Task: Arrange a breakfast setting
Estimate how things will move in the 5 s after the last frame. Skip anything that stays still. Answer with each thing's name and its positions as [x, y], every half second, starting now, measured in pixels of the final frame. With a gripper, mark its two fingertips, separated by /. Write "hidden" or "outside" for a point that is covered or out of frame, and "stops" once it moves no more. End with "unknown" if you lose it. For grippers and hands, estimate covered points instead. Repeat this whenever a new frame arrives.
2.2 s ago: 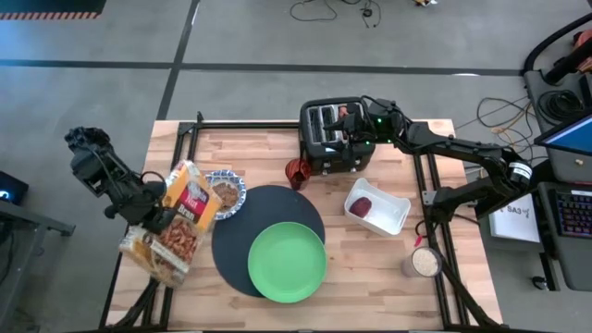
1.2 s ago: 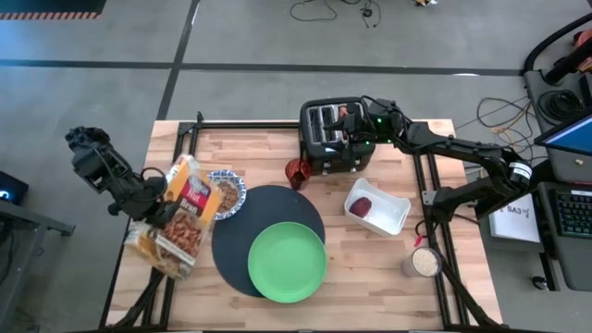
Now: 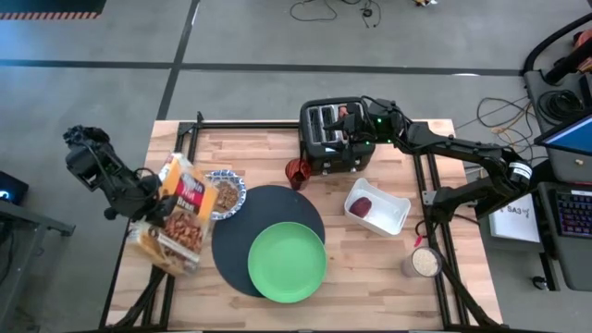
yellow cereal box: [176, 215] [175, 217] [174, 219] [175, 218] [177, 220] [185, 211] [184, 214] [185, 215] [187, 213] stops
robot's left gripper: [164, 225]/[164, 225] [163, 226]/[163, 226] [162, 232]/[162, 232] [163, 228]/[163, 228] [163, 230]/[163, 230] [171, 226]/[171, 226] [180, 223]/[180, 223] [175, 229]/[175, 229] [170, 225]/[170, 225] [174, 225]/[174, 225] [180, 223]/[180, 223]

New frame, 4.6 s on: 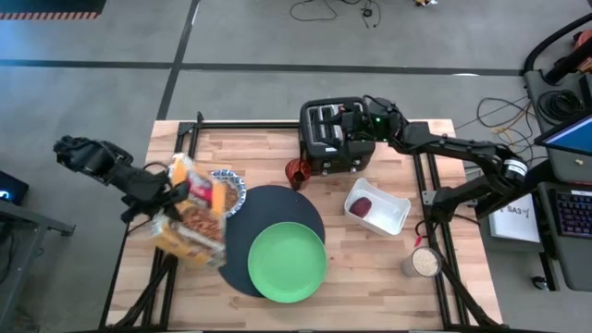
yellow cereal box: [190, 211] [190, 214] [185, 215] [181, 217] [179, 214] [181, 213] [186, 208] [204, 187] [225, 163] [240, 145] [239, 145]
robot's left gripper: [180, 222]/[180, 222] [180, 223]/[180, 223] [177, 224]/[177, 224] [174, 225]/[174, 225] [171, 223]/[171, 223] [172, 222]/[172, 222] [176, 220]/[176, 220] [188, 206]/[188, 206] [201, 183]/[201, 183] [221, 167]/[221, 167] [229, 174]/[229, 174]
robot's right gripper: [316, 137]/[318, 123] [315, 138]/[316, 123] [315, 138]/[317, 124] [316, 140]/[317, 126] [316, 140]/[317, 126] [316, 140]/[317, 126] [316, 140]/[317, 126] [316, 141]/[318, 127] [315, 145]/[316, 131] [293, 142]/[293, 129] [272, 137]/[269, 124]

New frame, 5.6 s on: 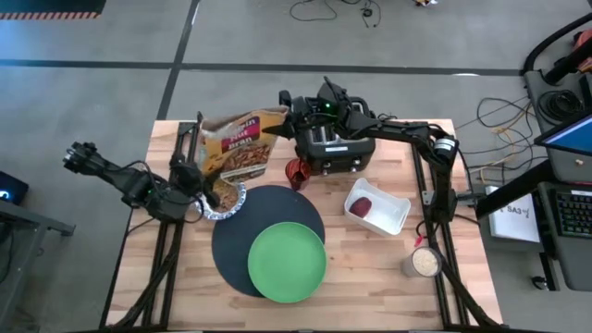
yellow cereal box: [238, 145] [235, 132] [231, 121] stops
bagel half: hidden [345, 117] [345, 117] hidden hidden hidden [346, 123] [346, 124] [346, 124] [349, 116] [338, 132]
robot's left gripper: [220, 163]/[224, 167] [199, 143]/[213, 153] [188, 136]/[202, 146] [199, 145]/[213, 155] [209, 153]/[222, 163] [225, 167]/[237, 178] stops
robot's right gripper: [264, 128]/[264, 128] [256, 111]/[256, 111] [249, 115]/[249, 115] [246, 117]/[248, 115] [249, 121]/[254, 109] [275, 121]/[282, 108] [338, 111]/[349, 104] [339, 115]/[350, 109] [343, 114]/[346, 112] [347, 103]/[348, 103] [344, 108]/[345, 107]

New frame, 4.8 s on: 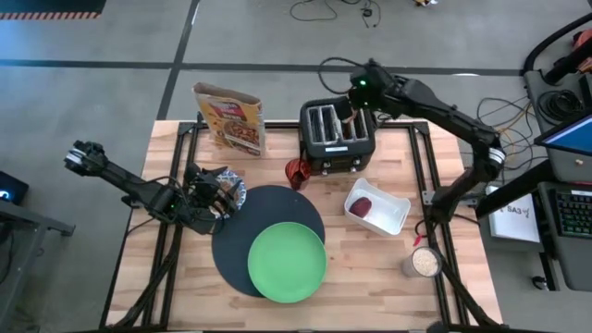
bagel half: [351, 110] [322, 170] [305, 235] [291, 240] [292, 243] stops
dark red food piece: [361, 207] [361, 207] [361, 207] [361, 207] hidden hidden hidden [359, 207] [353, 206] [350, 206] [347, 205]
robot's right gripper: [351, 95]/[351, 94] [325, 160]/[325, 159] [302, 224]/[302, 223] [288, 234]/[288, 228] [295, 225]/[295, 213] [331, 207]/[331, 195] [367, 203]/[368, 191] [371, 210]/[370, 199] [364, 213]/[362, 201] [354, 213]/[352, 197] [352, 216]/[352, 200]

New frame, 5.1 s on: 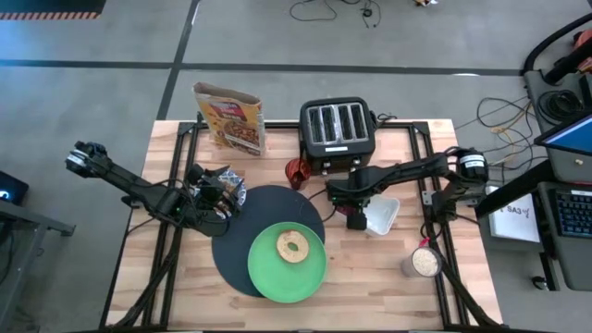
dark red food piece: [346, 205] [348, 203] [341, 189] [327, 217] [321, 246] [315, 256] [310, 275] [307, 276] [304, 277] stops
robot's right gripper: [352, 216]/[352, 201] [351, 209]/[352, 198] [346, 197]/[348, 187] [332, 223]/[333, 213] [331, 251]/[330, 240] [327, 262]/[325, 250] [322, 266]/[318, 249] [318, 260]/[314, 244] [306, 230]/[303, 214] [302, 180]/[305, 165] [306, 152]/[309, 139]

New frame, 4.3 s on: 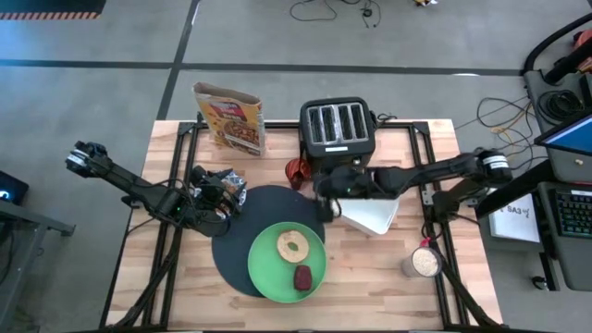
blue patterned bowl of cereal: [220, 194] [220, 194] [220, 194] [220, 194] [220, 194] [220, 194] [220, 194] [224, 193] [235, 196] stops
robot's left gripper: [233, 170]/[246, 182] [233, 170]/[245, 182] [234, 169]/[246, 182] [234, 169]/[246, 182] [234, 169]/[246, 182] [241, 198]/[246, 211] [234, 203]/[237, 213] [235, 207]/[235, 210] [243, 214]/[243, 215] [241, 212]/[245, 223] [243, 204]/[246, 217]
robot's right gripper: [301, 198]/[303, 183] [304, 159]/[307, 146] [303, 148]/[307, 135] [298, 149]/[302, 137] [298, 149]/[301, 137] [298, 150]/[301, 138] [297, 151]/[301, 139] [298, 151]/[301, 138] [298, 152]/[301, 140] [300, 154]/[303, 142] [301, 148]/[305, 136]

